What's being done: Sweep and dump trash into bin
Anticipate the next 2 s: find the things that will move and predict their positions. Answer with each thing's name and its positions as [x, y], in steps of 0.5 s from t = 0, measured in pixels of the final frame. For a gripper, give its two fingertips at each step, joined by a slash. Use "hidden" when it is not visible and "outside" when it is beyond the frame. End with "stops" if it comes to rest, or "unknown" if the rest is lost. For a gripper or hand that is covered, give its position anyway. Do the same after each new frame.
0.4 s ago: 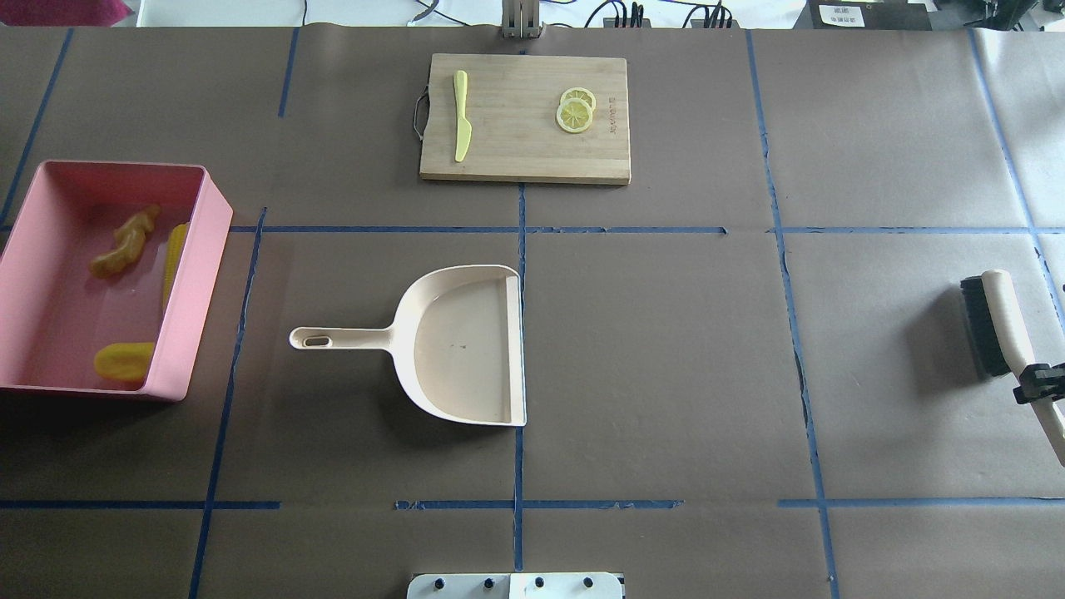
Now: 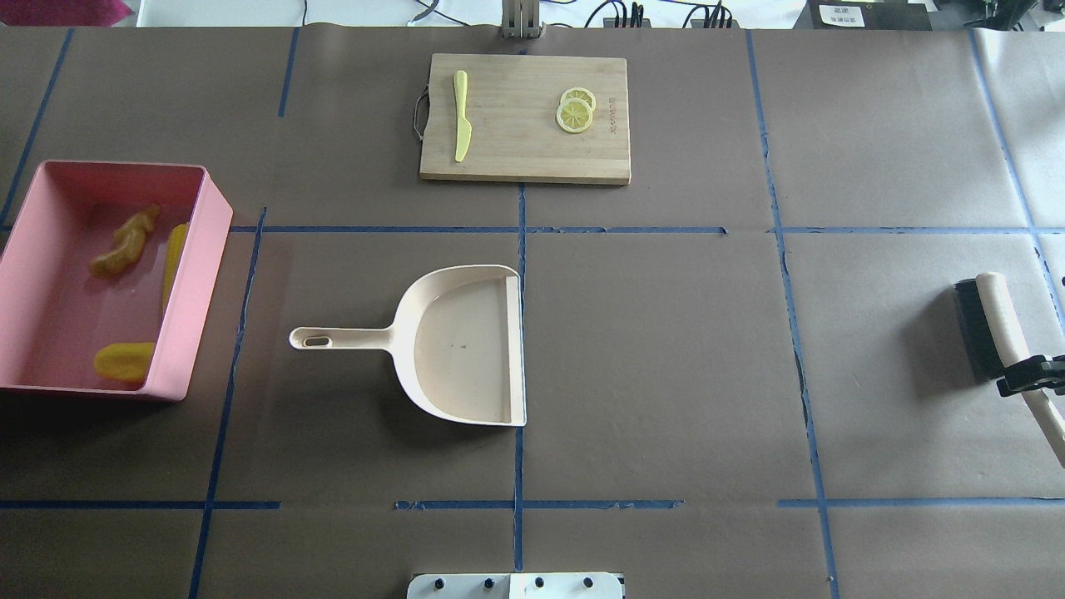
robot's right gripper: [999, 394]/[1037, 393] [1031, 371]/outside outside outside outside

